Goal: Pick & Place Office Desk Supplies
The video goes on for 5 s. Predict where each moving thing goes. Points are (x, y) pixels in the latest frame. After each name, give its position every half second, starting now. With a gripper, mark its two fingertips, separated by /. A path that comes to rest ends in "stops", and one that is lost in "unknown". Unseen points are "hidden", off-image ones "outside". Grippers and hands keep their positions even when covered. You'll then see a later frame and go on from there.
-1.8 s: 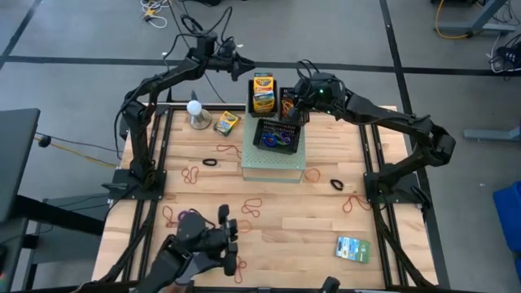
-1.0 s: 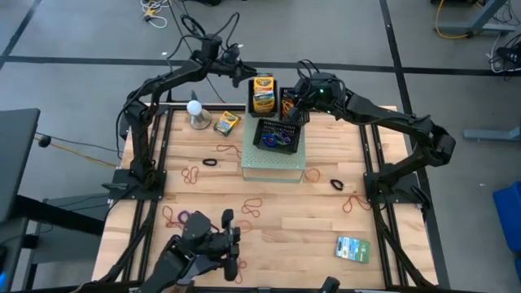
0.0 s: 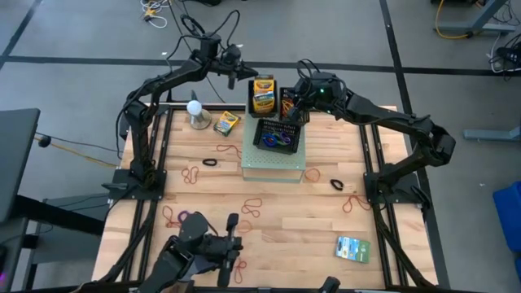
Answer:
robot's left gripper: (258, 74)/(258, 75) (255, 81)/(255, 81) (256, 83)/(256, 84) (257, 82)/(255, 85) (257, 81)/(256, 84) (256, 75)/(254, 80) (253, 68)/(252, 73) (259, 75)/(259, 78) (257, 85)/(257, 86) (256, 89)/(256, 89) (255, 92)/(255, 93)

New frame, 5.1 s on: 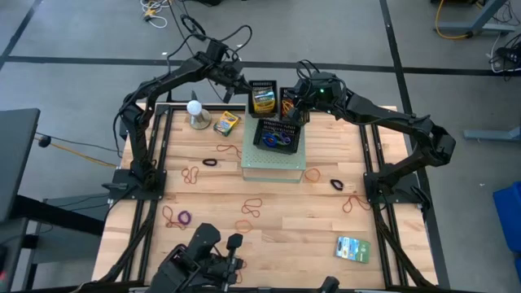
black basket with hair ties: (277, 136) (277, 136) (277, 136) (277, 136) (277, 136) (277, 136) (271, 134) (262, 132) (263, 133) (266, 135) (268, 136)
robot's left gripper: (255, 92)/(255, 93) (262, 95)/(262, 95) (257, 88)/(257, 89) (247, 78)/(247, 78) (243, 83)/(244, 83) (239, 98)/(239, 98) (254, 125)/(254, 125) (251, 149)/(251, 150) (251, 156)/(251, 156) (256, 143)/(258, 148) (275, 141)/(279, 150)
robot's right gripper: (285, 94)/(287, 91) (285, 94)/(287, 91) (285, 94)/(287, 91) (290, 102)/(290, 101) (308, 117)/(308, 117) (315, 133)/(315, 132) (319, 143)/(319, 143) stops

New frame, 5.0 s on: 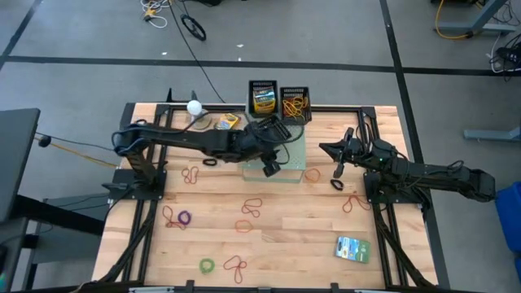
robot's left gripper: (275, 141)/(279, 150) (272, 143)/(274, 148) (271, 154)/(271, 155) (271, 155)/(271, 155) (273, 153)/(273, 157) (267, 150)/(267, 159) (257, 150)/(259, 158) (248, 148)/(250, 156) (249, 156)/(250, 163) stops
robot's right gripper: (319, 144)/(319, 144) (319, 144)/(319, 144) (319, 144)/(319, 144) (319, 144)/(319, 144) (319, 144)/(319, 144) (323, 131)/(323, 131) (311, 122)/(311, 122) (302, 123)/(302, 123) (313, 122)/(313, 122) (306, 120)/(307, 119) (306, 126)/(306, 126)

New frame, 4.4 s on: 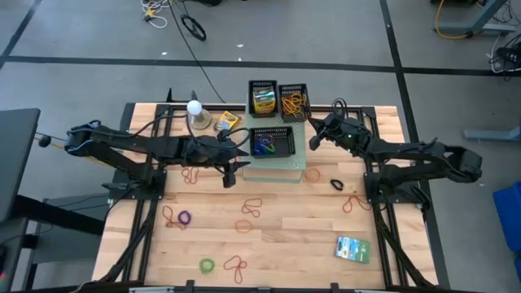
red rubber band: (173, 219) (173, 219) (173, 219) (173, 219) (173, 219) hidden (173, 219) (173, 219) (173, 219) (172, 215) (172, 208)
robot's left gripper: (249, 155)/(251, 163) (249, 156)/(251, 163) (250, 164)/(250, 171) (235, 191)/(235, 193) (211, 214)/(214, 221) (182, 231)/(185, 242) (168, 232)/(172, 243) (168, 220)/(172, 231) (169, 220)/(172, 230) (171, 222)/(173, 230) (176, 232)/(176, 232)
robot's right gripper: (308, 119)/(309, 119) (305, 124)/(305, 124) (313, 139)/(313, 138) (314, 156)/(314, 156) (313, 162)/(313, 162) (312, 163)/(312, 163) stops

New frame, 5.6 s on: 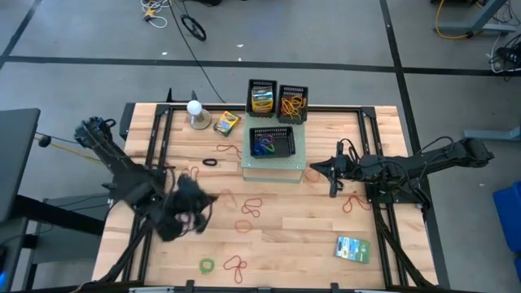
red rubber band: (224, 199) (252, 167) (276, 166) (285, 175) (286, 178) (287, 180) (287, 145) (287, 110) (287, 104) stops
robot's left gripper: (218, 197)/(218, 198) (251, 150)/(252, 150) (275, 171)/(275, 171) (283, 177)/(283, 177) (281, 179)/(281, 181) (263, 178)/(263, 185) (237, 167)/(238, 173) stops
robot's right gripper: (310, 166)/(310, 165) (310, 166)/(310, 166) (303, 174)/(304, 165) (280, 186)/(280, 170) (272, 187)/(272, 185) (273, 181)/(273, 181) (285, 122)/(286, 122) (285, 92)/(285, 92) (284, 94)/(288, 91) (289, 91)/(298, 84) (298, 132)/(298, 131)

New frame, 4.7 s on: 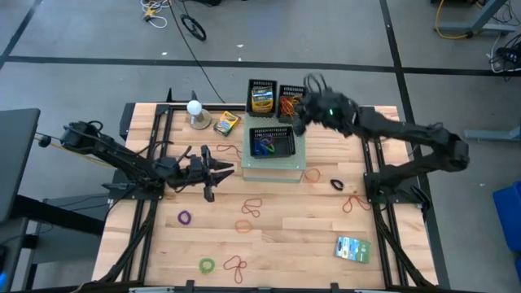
orange rubber band: (312, 175) (312, 175) (312, 175) (312, 175) (312, 175) (312, 175) (312, 175) (312, 176) (312, 195) (308, 211) (306, 218)
robot's right gripper: (292, 105)/(296, 101) (302, 146)/(302, 146) (315, 173)/(315, 173) (326, 181)/(327, 179) (321, 176)/(328, 172) (319, 169)/(324, 166) (316, 172)/(321, 169) (319, 178)/(319, 178) (309, 202)/(309, 202) (301, 211)/(304, 206) (303, 223)/(304, 217)

